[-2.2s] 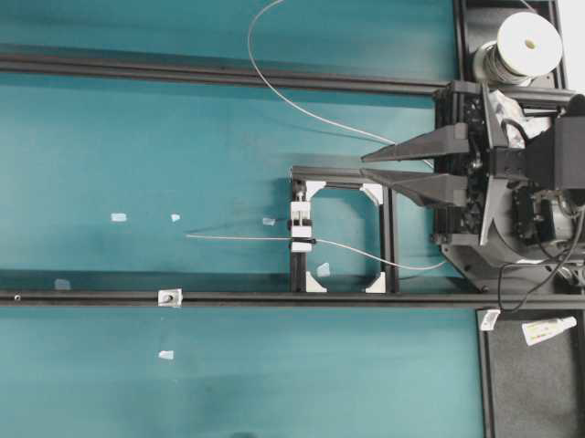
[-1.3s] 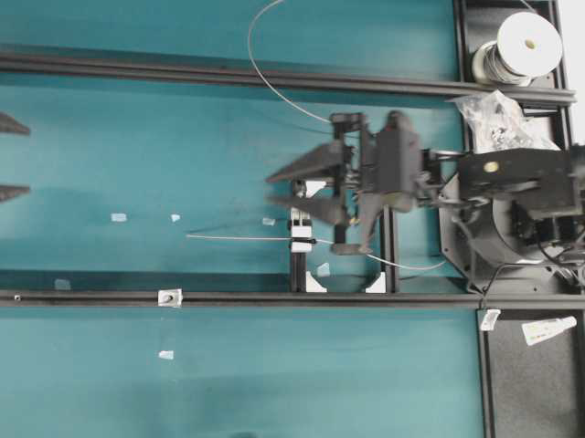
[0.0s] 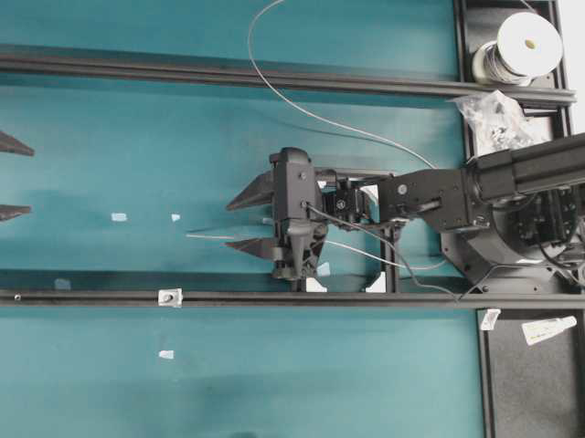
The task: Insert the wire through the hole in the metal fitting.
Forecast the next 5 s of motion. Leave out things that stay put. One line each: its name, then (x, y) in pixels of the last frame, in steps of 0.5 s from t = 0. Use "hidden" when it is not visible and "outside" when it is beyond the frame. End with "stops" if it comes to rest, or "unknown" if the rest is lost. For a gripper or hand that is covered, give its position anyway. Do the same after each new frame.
thin silver wire: (341, 172) (341, 172) (341, 172) (341, 172) (341, 172) (340, 171) (341, 169) (342, 175) (343, 186) (345, 194) (347, 198)
robot's left gripper: (13, 175) (13, 176) (13, 175) (13, 175) (13, 175) (12, 174) (14, 168) (16, 175) (13, 215) (41, 246) (77, 279)
robot's right gripper: (242, 224) (241, 227) (243, 233) (242, 233) (242, 234) (243, 229) (253, 217) (258, 229) (264, 266) (269, 296) (273, 305)

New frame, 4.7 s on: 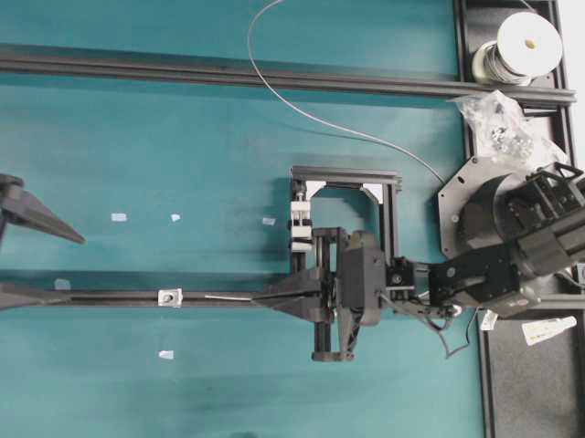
robot's left gripper: (57, 260) (81, 286) (85, 289) (85, 290) (86, 290) (87, 291) (89, 291) stops
robot's right gripper: (272, 300) (272, 307) (270, 307) (269, 307) (267, 307) (263, 308) (259, 307) (263, 312) (266, 310) (265, 310) (260, 306)

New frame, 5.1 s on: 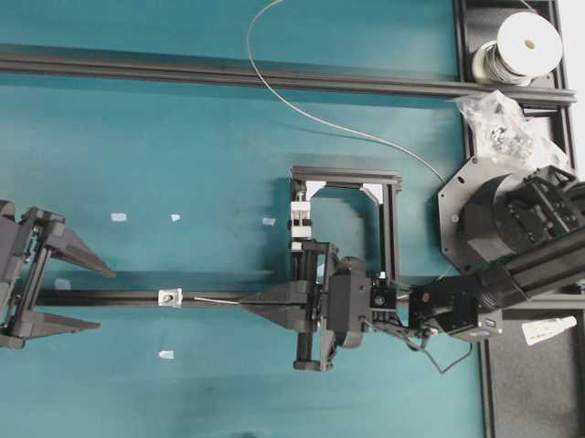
thin silver wire: (344, 199) (342, 200) (340, 198) (339, 198) (335, 199) (330, 200) (326, 201) stops
robot's left gripper: (92, 293) (92, 293) (92, 293) (92, 293) (92, 293) (95, 295) (111, 290) (125, 286) (135, 277) (136, 280) (138, 282)
robot's right gripper: (258, 306) (252, 309) (248, 303) (245, 304) (237, 301) (223, 300) (210, 300) (207, 299) stops

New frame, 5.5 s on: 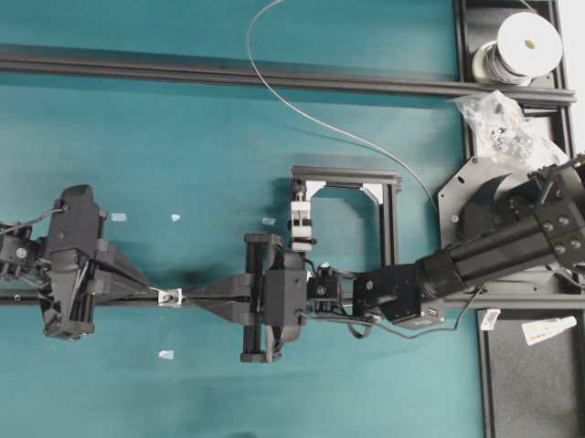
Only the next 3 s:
thin silver wire: (322, 201) (322, 201) (312, 204) (287, 210) (278, 211) stops
robot's left gripper: (138, 283) (137, 283) (125, 285) (80, 289) (46, 291) stops

